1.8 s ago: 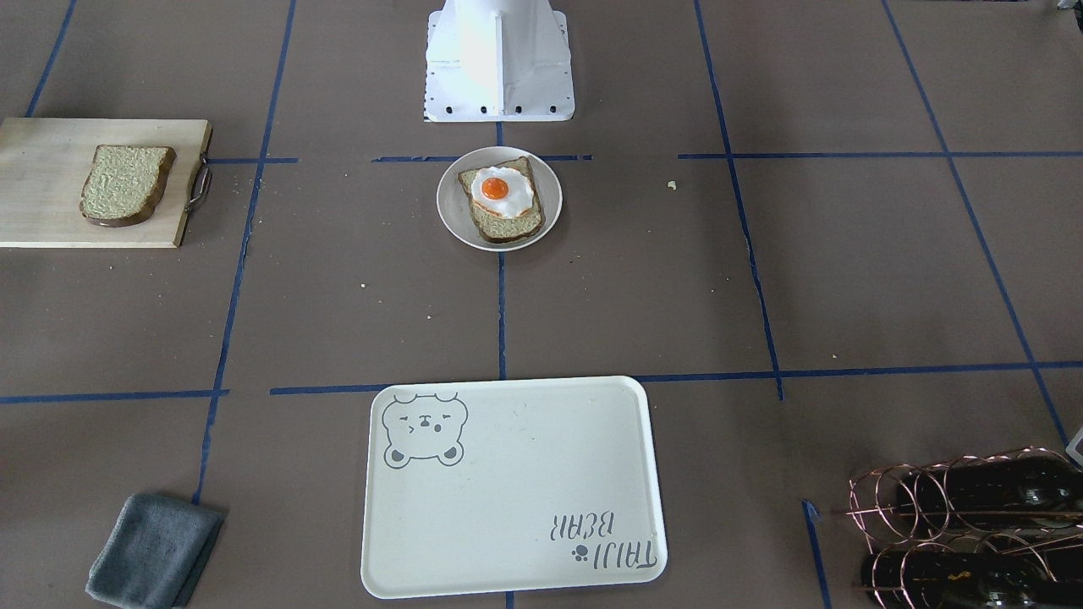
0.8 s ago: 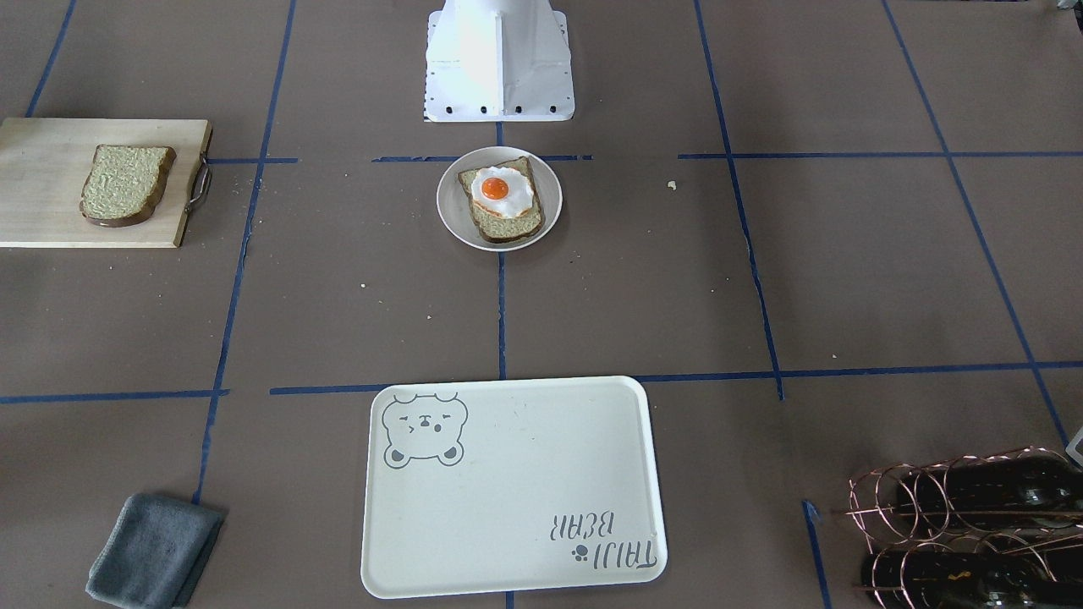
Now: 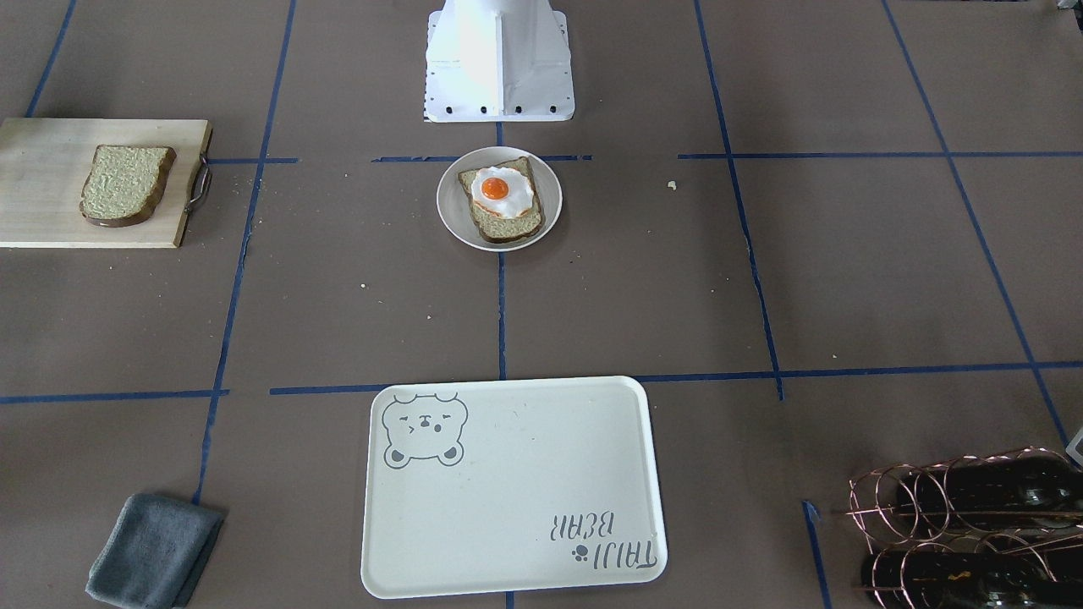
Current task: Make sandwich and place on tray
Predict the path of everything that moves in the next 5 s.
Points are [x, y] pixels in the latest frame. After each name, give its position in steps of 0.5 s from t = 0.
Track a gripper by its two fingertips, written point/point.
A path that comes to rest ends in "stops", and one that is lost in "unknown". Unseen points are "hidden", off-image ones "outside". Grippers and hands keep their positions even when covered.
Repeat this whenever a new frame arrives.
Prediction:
plain bread slice: [127, 184] [127, 184] [127, 184] [127, 184] [127, 184] [128, 184] [129, 184] [130, 184] [136, 184] [142, 183] [232, 182]
robot's right gripper: outside [2, 178]/outside [81, 184]/[32, 195] [103, 185]/[63, 194] [103, 187]/[71, 194] [104, 187]/[76, 193] [107, 189]/[82, 194] [108, 189]/[87, 194] [104, 190]/[96, 192] [106, 188]/[104, 189] [147, 166]/[146, 167]

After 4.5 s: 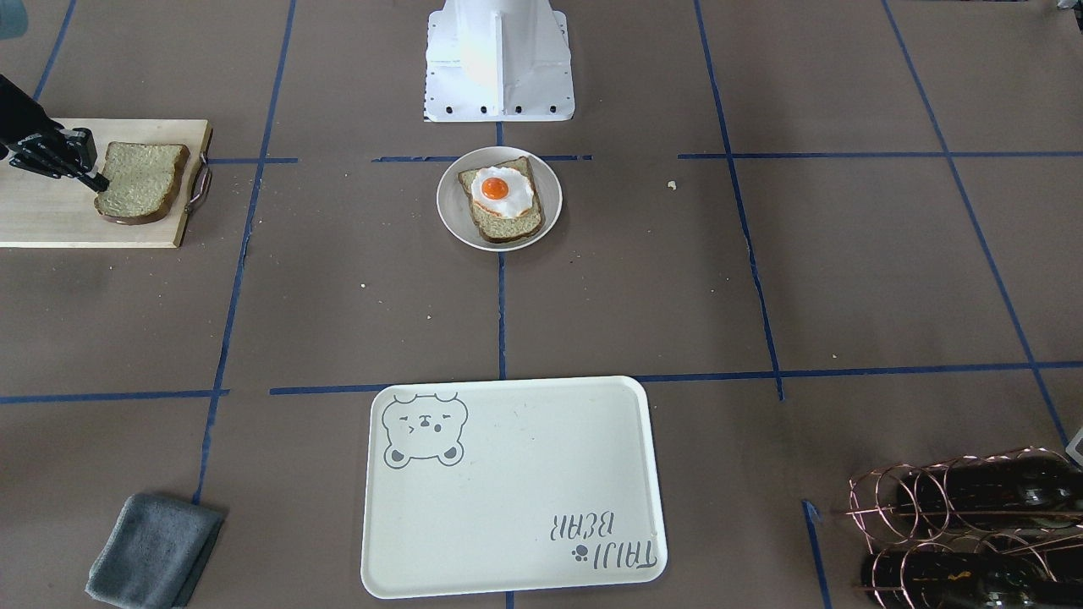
plain bread slice: [142, 183] [234, 182] [326, 180] [417, 179] [478, 182] [500, 185] stops
robot's left gripper: outside outside outside outside outside outside outside outside outside outside [1078, 219]/[1004, 175]
robot's right gripper: [106, 188]/[104, 189] [148, 166]/[147, 166] [245, 180]/[244, 181] [384, 185]/[383, 185] [466, 179]/[465, 180] [473, 192]/[471, 193] [476, 199]/[461, 208] [463, 209]/[411, 226] [334, 267]/[267, 277] [97, 290]/[16, 310] outside

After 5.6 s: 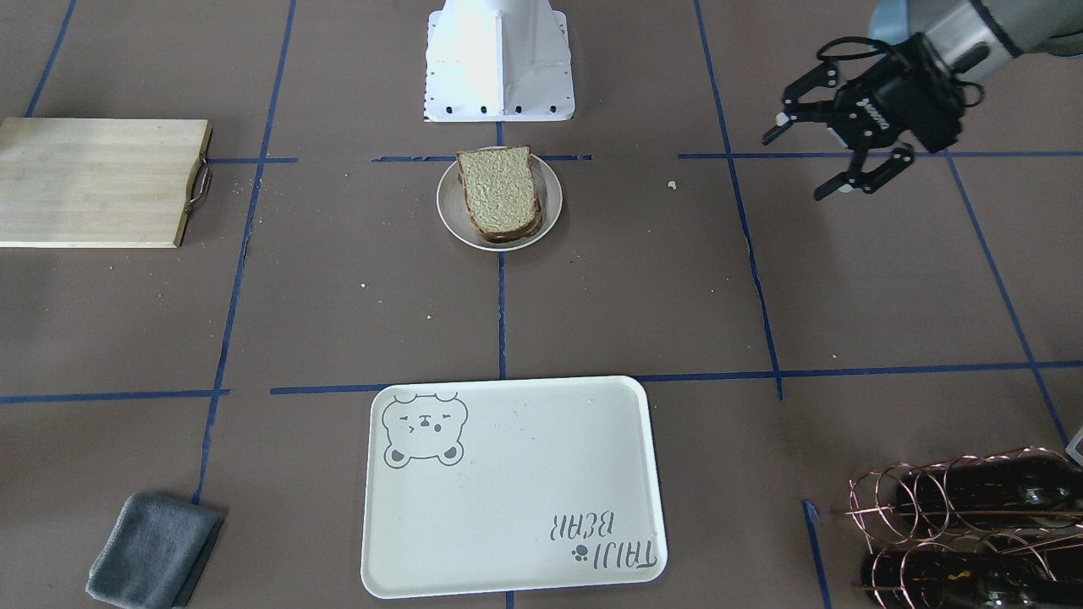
plain bread slice: [499, 191] [499, 191] [499, 191] [499, 191] [499, 191] [500, 190] [501, 208] [502, 243] [503, 284] [502, 390] [501, 481]
round white plate: [499, 200] [499, 200] [499, 200] [499, 200] [499, 200] [499, 200] [501, 216] [506, 247] [510, 283] [512, 383] [514, 469]
bread slice with egg topping: [501, 200] [501, 200] [501, 200] [501, 200] [501, 200] [501, 200] [503, 217] [507, 248] [511, 285] [514, 385] [516, 471]
robot's left gripper: [790, 196]/[740, 147] [678, 200]/[624, 175] [600, 188]/[562, 181] [571, 194]/[546, 191] [569, 196]/[545, 193] [560, 202]/[546, 201] [550, 201]/[547, 201] [553, 211]/[550, 211] [573, 276]/[570, 276] [591, 416]/[588, 416] [588, 479]/[584, 479]

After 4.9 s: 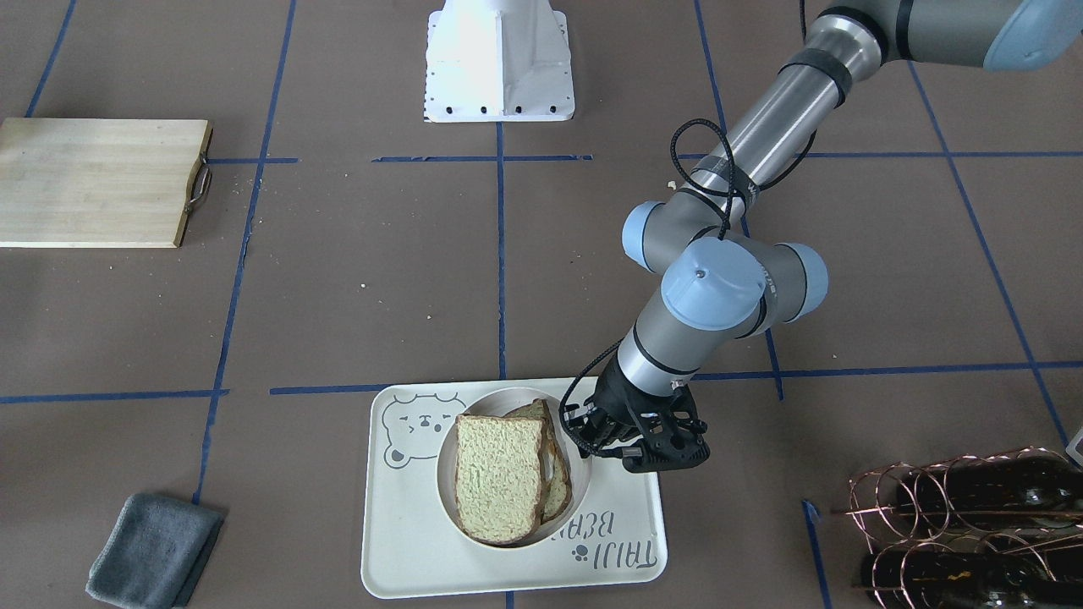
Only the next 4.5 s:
plain bread slice: [501, 479] [504, 492] [506, 504] stops
round white plate: [514, 467] [513, 483] [511, 497] stops
bread slice with egg topping: [516, 469] [513, 483] [511, 496] stops
robot's left gripper: [588, 473]/[584, 474] [596, 489]/[578, 490] [671, 496]/[598, 491] [821, 398]/[734, 375] outside/[1008, 277] outside outside stops

